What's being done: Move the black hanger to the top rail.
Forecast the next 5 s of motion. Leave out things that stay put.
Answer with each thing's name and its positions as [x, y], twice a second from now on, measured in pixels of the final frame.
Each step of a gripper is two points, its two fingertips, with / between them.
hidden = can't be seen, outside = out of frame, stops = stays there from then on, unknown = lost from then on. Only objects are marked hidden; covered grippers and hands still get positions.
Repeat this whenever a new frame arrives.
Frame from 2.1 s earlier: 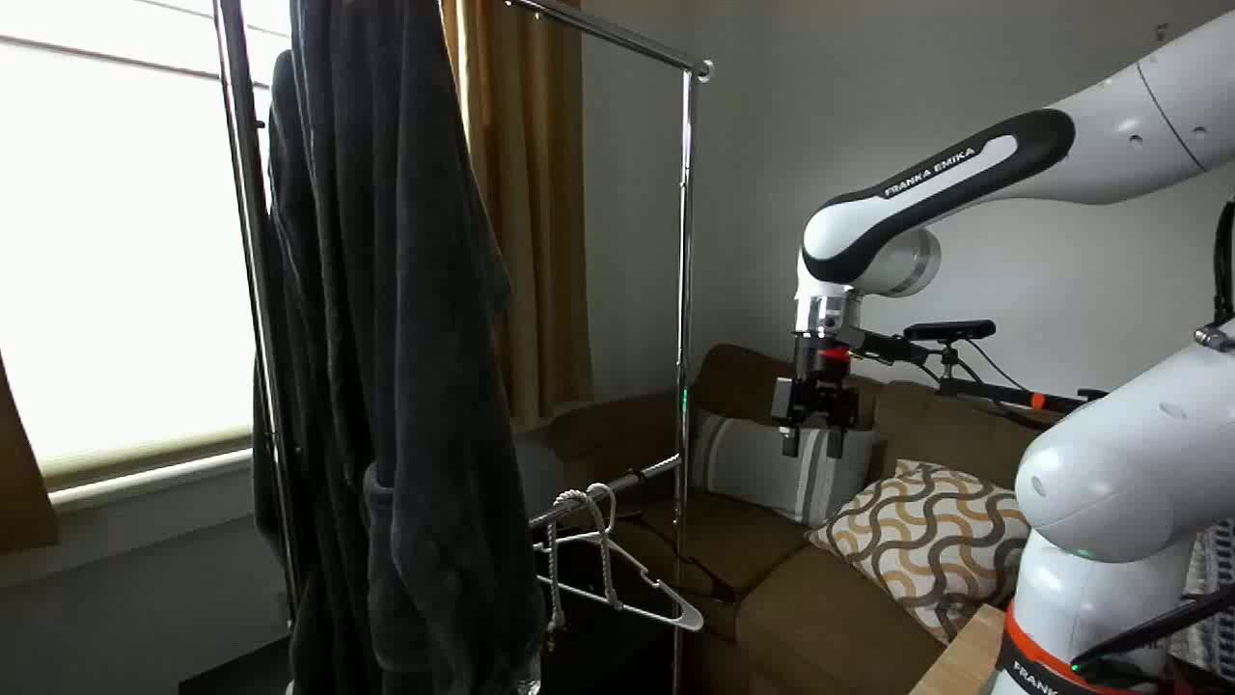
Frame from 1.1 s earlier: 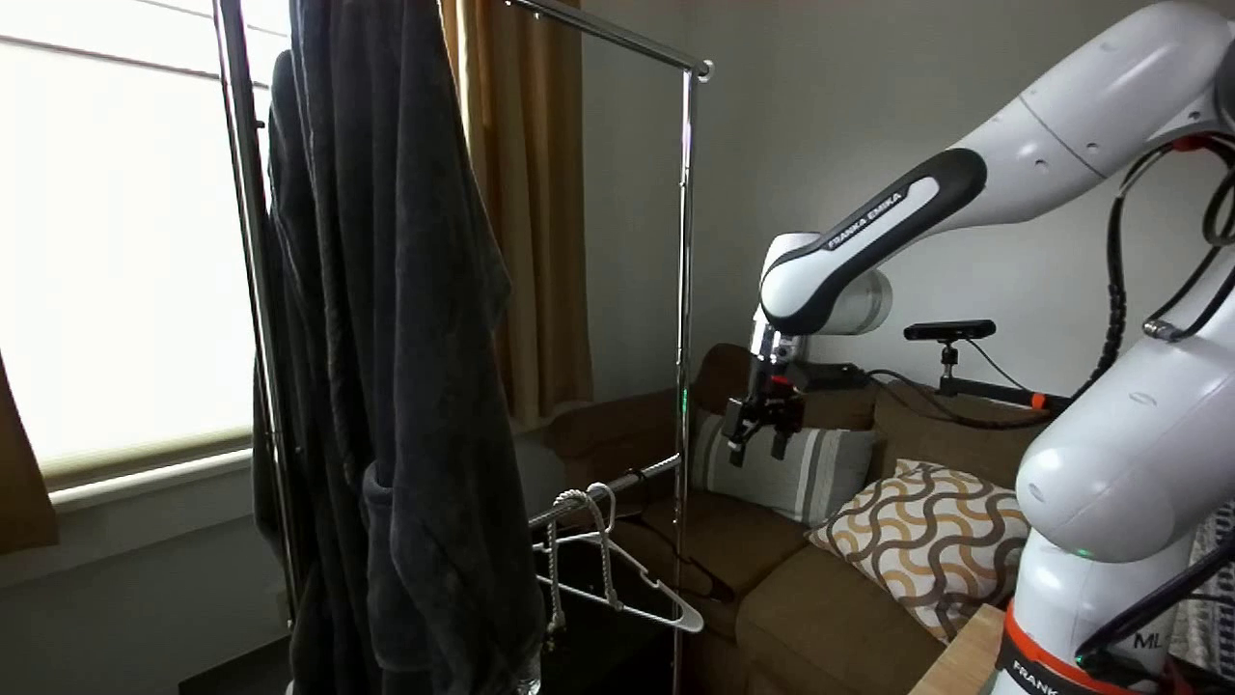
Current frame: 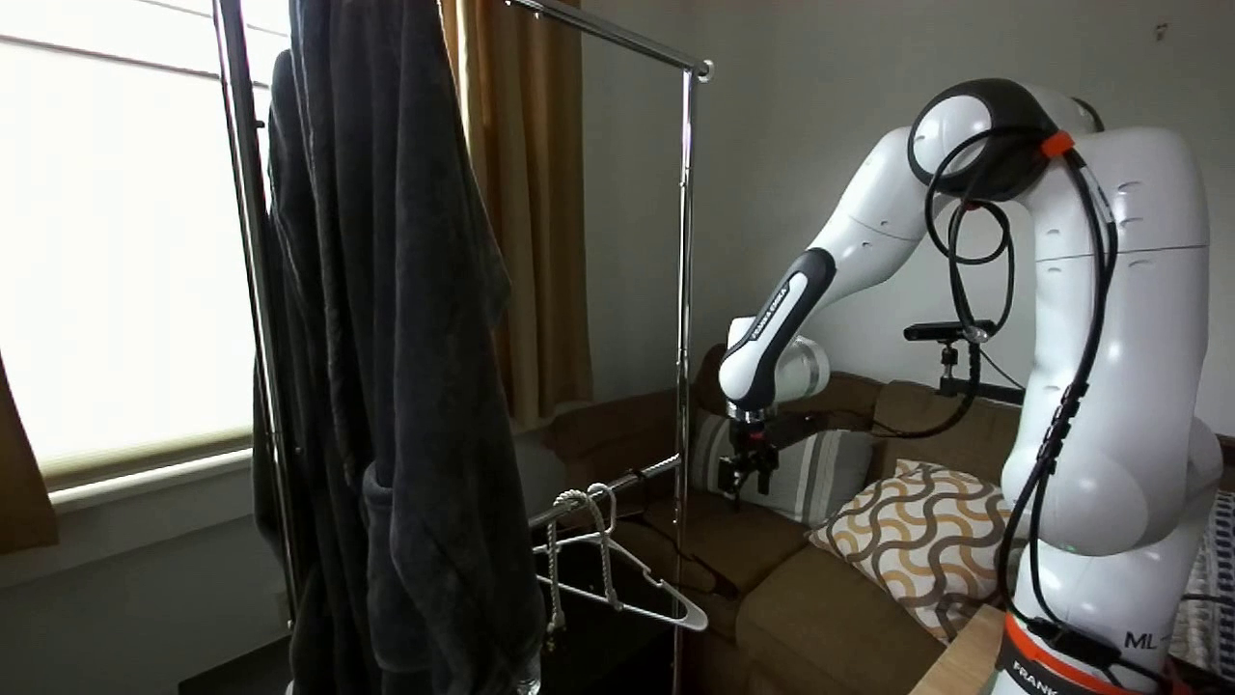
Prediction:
black hanger: [656, 544] [655, 544] [655, 544] [654, 544] [650, 546] [647, 547] [657, 538] [687, 511] [718, 485] [747, 459] [776, 434]
gripper: [763, 494]/[735, 510] [715, 507]/[697, 526] [679, 510]/[660, 527] [686, 536]/[669, 550] [675, 554]/[668, 560] [670, 557]/[668, 558] [668, 531]/[667, 532] [735, 530]/[734, 532] [747, 491]/[746, 494] [747, 470]/[746, 472] [801, 413]/[801, 416]

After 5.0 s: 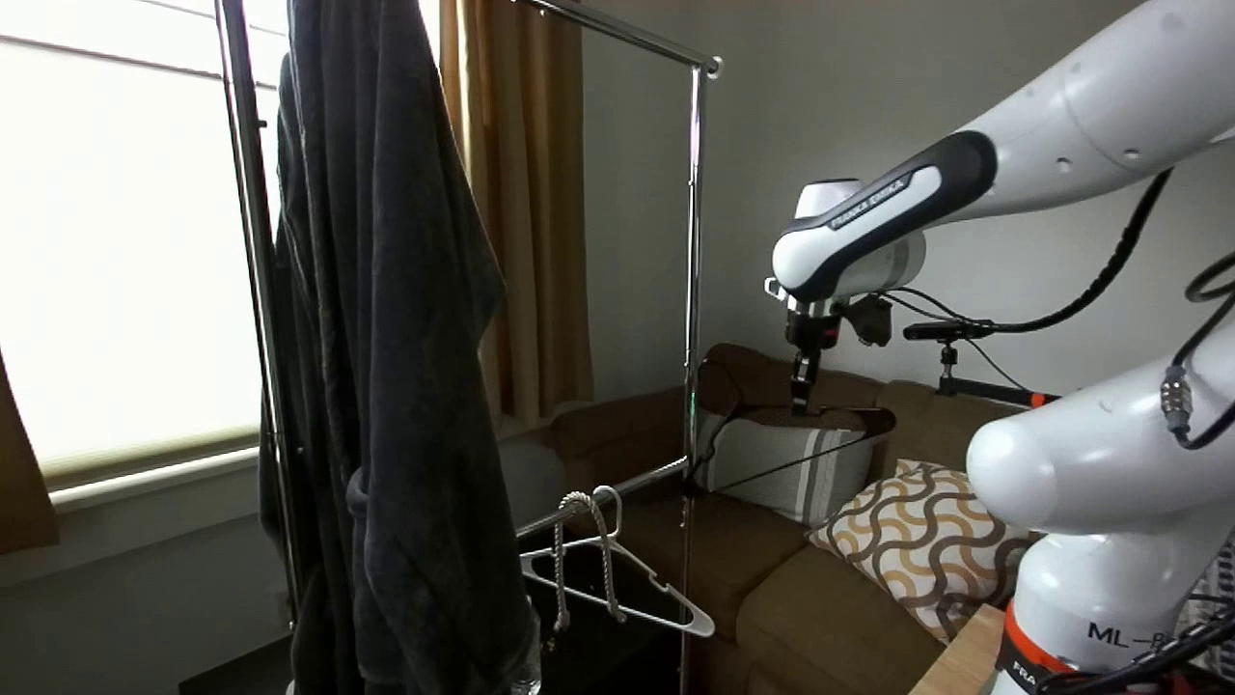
black hanger: [776, 434] [775, 343] [770, 282] [757, 167] [706, 131] [692, 123] [672, 107] [661, 110] [666, 126] [687, 132] [691, 128]
dark gray bathrobe: [392, 367] [389, 367] [388, 367] [388, 367] [388, 367] [388, 367] [388, 367] [387, 367] [383, 367] [378, 370] [347, 373]
gripper: [801, 413]/[801, 416] [813, 319]/[812, 321] [812, 278]/[810, 280] [795, 169]/[792, 169] [740, 131]/[737, 131] [734, 128]/[731, 128] [701, 105]/[698, 105] [687, 114]/[685, 113] [689, 126]/[684, 124] [705, 137]/[681, 128] [756, 132]/[729, 124]

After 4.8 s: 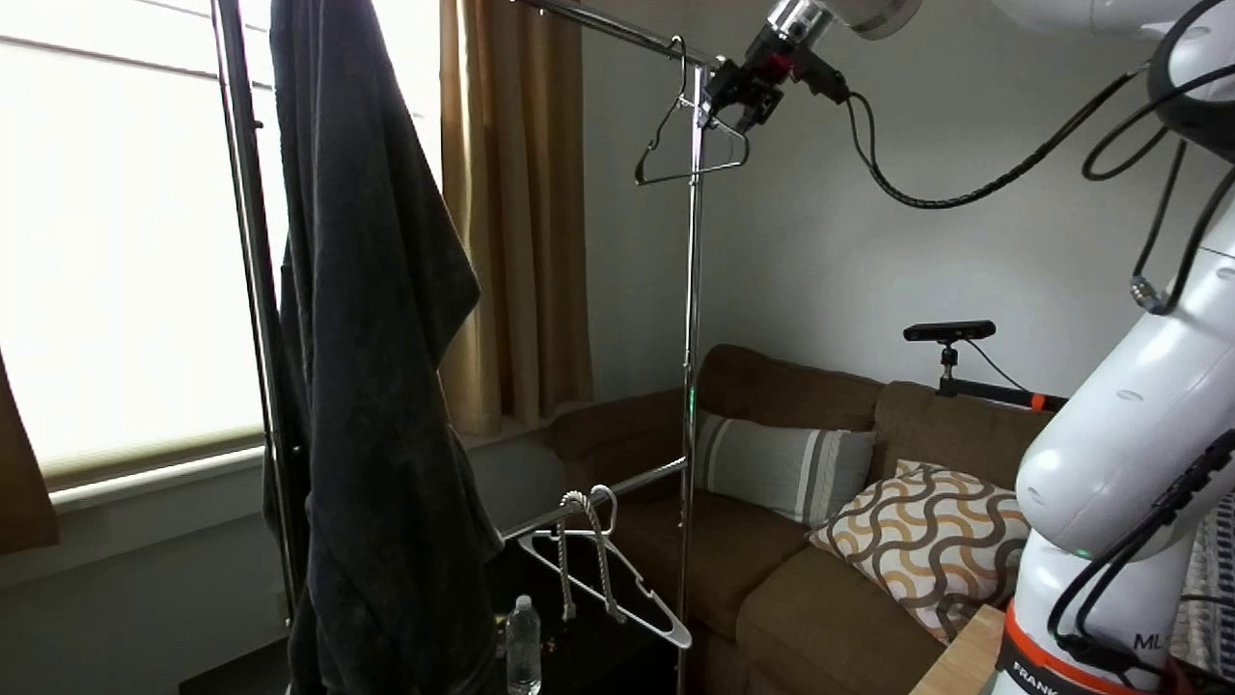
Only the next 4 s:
black hanger: [689, 129] [695, 125] [702, 120] [713, 113] [726, 105] [724, 107] [720, 109] [716, 112] [706, 98]
metal clothes rack: [496, 361] [494, 367] [492, 374] [479, 375] [465, 376] [467, 378] stops
dark gray bathrobe: [374, 373] [306, 373] [237, 374] [221, 374] stops
white hanger: [604, 579] [613, 595] [622, 610] [622, 609] [621, 605] [625, 608] [629, 613] stops
braided rope: [585, 550] [593, 568] [601, 586] [598, 582] [593, 574] [596, 578] [600, 583] stops
gripper: [732, 140]/[702, 130] [783, 131]/[760, 123] [733, 144]/[705, 137] [707, 129]/[675, 120] [741, 98]/[714, 85] [757, 138]/[728, 131] [758, 138]/[731, 129] [738, 122]/[713, 101] [738, 90]/[713, 58]

